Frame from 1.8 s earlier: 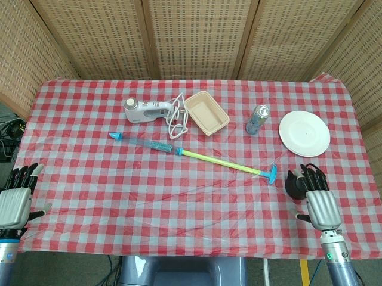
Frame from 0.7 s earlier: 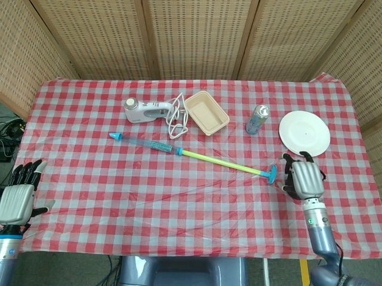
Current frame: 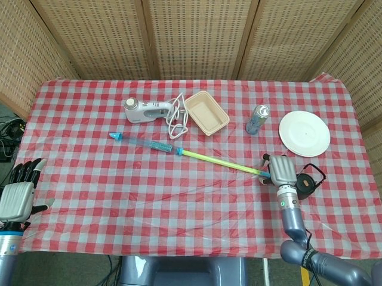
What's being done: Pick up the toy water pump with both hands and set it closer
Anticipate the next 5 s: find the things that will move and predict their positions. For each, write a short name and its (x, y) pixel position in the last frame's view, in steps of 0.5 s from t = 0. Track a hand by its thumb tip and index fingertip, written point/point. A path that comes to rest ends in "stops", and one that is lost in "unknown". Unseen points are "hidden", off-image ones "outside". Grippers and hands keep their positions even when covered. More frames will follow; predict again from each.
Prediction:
blue and green toy water pump: (192, 154) (192, 154) (192, 154) (192, 154) (193, 155) (191, 155) (187, 143) (180, 141) (173, 147) (171, 148) (169, 149)
left robot hand: (53, 200)/(45, 160) (53, 200)/(45, 159) (53, 200)/(45, 159) (53, 200)/(45, 159) (54, 200)/(45, 159) (54, 200)/(45, 159) (54, 200)/(45, 159) (54, 190)/(45, 149) (55, 171)/(49, 129) (66, 152)/(66, 123) (74, 141)/(78, 119)
right robot hand: (260, 179)/(261, 164) (255, 178)/(257, 167) (254, 177)/(256, 168) (254, 177)/(255, 169) (254, 178)/(255, 169) (252, 177)/(253, 169) (250, 174)/(252, 165) (250, 174)/(251, 163) (248, 175)/(248, 164) stops

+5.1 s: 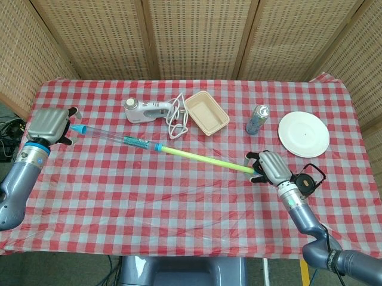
blue and green toy water pump: (168, 150) (167, 152) (166, 154) (165, 157) (168, 160) (171, 165) (172, 170) (173, 173) (173, 176) (173, 177) (174, 182)
left robot hand: (76, 139)/(80, 118) (80, 144)/(85, 125) (82, 145)/(87, 131) (85, 147)/(89, 135) (95, 151)/(100, 140) (108, 155)/(112, 144) (116, 159)/(121, 148) (120, 161)/(126, 151) (125, 163)/(130, 153) (128, 166)/(134, 155) (123, 168)/(130, 154)
right robot hand: (246, 175)/(245, 165) (245, 175)/(244, 165) (244, 176)/(243, 166) (242, 177)/(241, 168) (238, 179)/(237, 168) (231, 184)/(228, 173) (226, 189)/(221, 178) (220, 193)/(215, 182) (214, 198)/(208, 185) (212, 197)/(207, 185) (214, 201)/(209, 188)

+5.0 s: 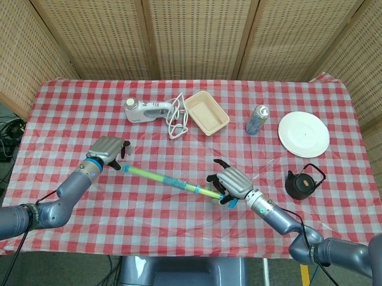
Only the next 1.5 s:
blue and green toy water pump: (174, 182) (173, 200) (171, 195) (171, 195)
left robot hand: (123, 168)/(130, 154) (114, 171)/(121, 149) (101, 171)/(106, 137) (78, 183)/(76, 140)
right robot hand: (214, 201)/(209, 188) (222, 202)/(211, 179) (235, 200)/(224, 164) (255, 204)/(245, 166)

